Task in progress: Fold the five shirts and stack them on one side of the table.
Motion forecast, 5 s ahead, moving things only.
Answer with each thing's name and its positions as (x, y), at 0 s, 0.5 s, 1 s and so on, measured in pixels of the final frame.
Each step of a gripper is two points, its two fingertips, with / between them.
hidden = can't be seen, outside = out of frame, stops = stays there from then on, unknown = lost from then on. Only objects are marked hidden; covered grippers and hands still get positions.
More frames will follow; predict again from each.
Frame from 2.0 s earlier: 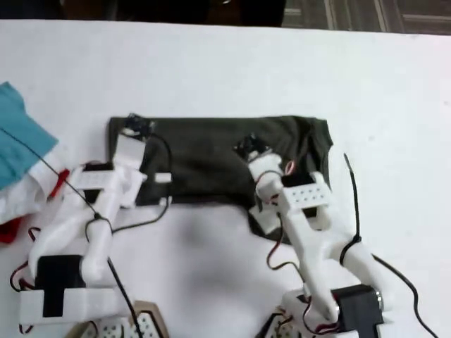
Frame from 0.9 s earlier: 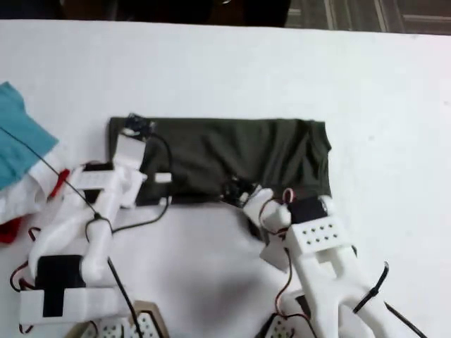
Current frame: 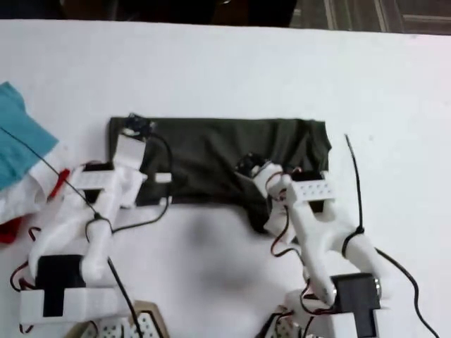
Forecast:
dark green shirt: (225, 168) (223, 165) (218, 158) stops
right gripper: (279, 230)/(284, 228) (295, 199)/(300, 196) (289, 158)/(294, 156) (277, 150)/(282, 147) (265, 142)/(270, 139) (274, 147)/(279, 144) (289, 155)/(294, 153) (293, 156)/(298, 154) (299, 163)/(304, 161) (297, 167)/(302, 164) (281, 153)/(287, 150)

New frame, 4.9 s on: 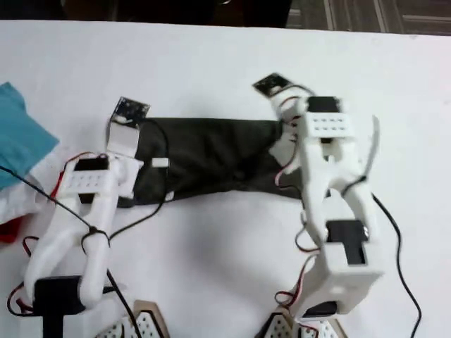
dark green shirt: (218, 158) (216, 157) (216, 157) (216, 157) (215, 156) (212, 156) (209, 156) (217, 156) (232, 156) (244, 157) (244, 159)
left gripper: (123, 187)/(130, 188) (108, 188)/(118, 188) (92, 173)/(116, 171) (106, 165)/(134, 157) (120, 158)/(143, 150) (133, 150)/(149, 146) (146, 141)/(155, 142) (184, 140)/(189, 143) (238, 144)/(243, 147) (274, 145)/(278, 150) (239, 140)/(244, 144)
right gripper: (285, 156)/(290, 154) (268, 139)/(275, 136) (277, 120)/(293, 115) (302, 126)/(317, 121) (317, 154)/(330, 151) (325, 191)/(336, 191) (334, 229)/(343, 231) (338, 244)/(345, 247) stops

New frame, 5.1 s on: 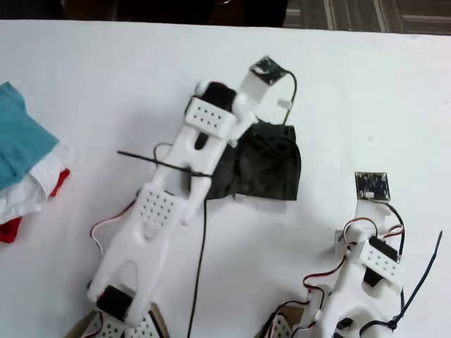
left gripper: (232, 139)/(237, 143) (251, 159)/(257, 164) (262, 162)/(268, 168) (247, 141)/(255, 147) (251, 139)/(259, 145) (250, 123)/(258, 129) (252, 134)/(261, 141) (263, 133)/(271, 139) (268, 121)/(275, 127) (273, 121)/(279, 127) (274, 123)/(280, 128)
right gripper: (338, 244)/(345, 247) (348, 249)/(355, 253) (354, 249)/(361, 253) stops

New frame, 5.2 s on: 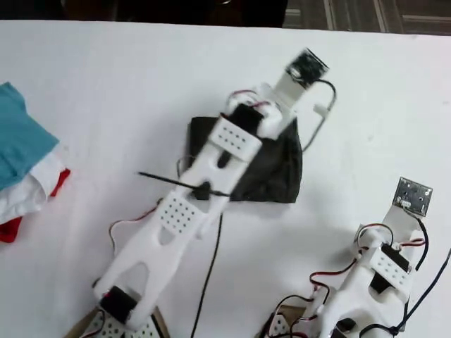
left gripper: (269, 115)/(276, 120) (200, 119)/(209, 123) (194, 124)/(202, 127) (193, 125)/(200, 128) (201, 128)/(208, 132) (188, 126)/(195, 129) (188, 116)/(196, 119) (194, 132)/(202, 135) (204, 173)/(210, 176) (190, 180)/(195, 182) (178, 164)/(185, 167)
right gripper: (352, 246)/(359, 251) (336, 206)/(345, 208) (284, 199)/(292, 198) (273, 201)/(280, 199) (272, 199)/(279, 198) (272, 199)/(279, 198) (273, 164)/(281, 163) (273, 141)/(282, 139) (269, 143)/(280, 141) (273, 138)/(289, 136) (276, 135)/(296, 133)

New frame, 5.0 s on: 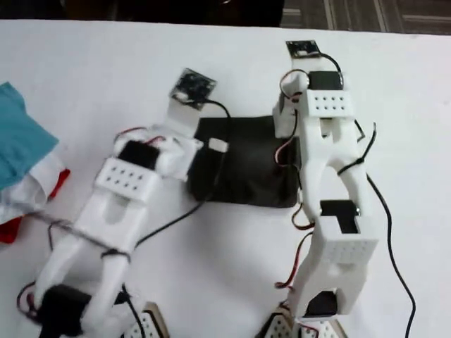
dark green shirt: (245, 161) (244, 161) (243, 161) (271, 153) (342, 133) (371, 126) stops
left gripper: (178, 164)/(185, 167) (142, 168)/(149, 169) (124, 168)/(131, 169) (117, 168)/(124, 168) (108, 168)/(115, 168) (98, 167)/(108, 165) (88, 165)/(103, 161) (40, 180)/(51, 169) (1, 192)/(10, 176) outside outside
right gripper: (276, 135)/(296, 133) (268, 143)/(290, 141) (268, 149)/(282, 146) (298, 146)/(304, 145) (366, 134)/(372, 135) (393, 130)/(399, 131) (393, 130)/(399, 131) (388, 119)/(398, 121) (383, 114)/(396, 117) (376, 136)/(389, 140) (369, 153)/(383, 158)

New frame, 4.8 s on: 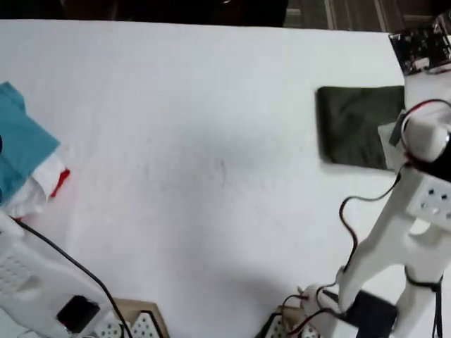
teal shirt: (17, 144) (17, 142) (17, 139) (65, 133) (113, 127) (141, 131) (155, 144) (169, 156) (174, 161) (173, 159) (171, 152)
left gripper: outside outside outside outside (106, 100)/(113, 104) (99, 106)/(108, 107) (87, 117)/(100, 112) (75, 127)/(92, 118) (56, 137)/(77, 125) (37, 144)/(61, 132) (38, 143)/(62, 132)
right gripper: (371, 149)/(385, 154) (366, 160)/(379, 164) (361, 170)/(373, 175) (352, 198)/(363, 202) (343, 225)/(354, 229) (327, 227)/(338, 229) (306, 213)/(319, 213) (285, 199)/(300, 196) (239, 203)/(251, 198) (195, 207)/(203, 202) (228, 171)/(233, 168)

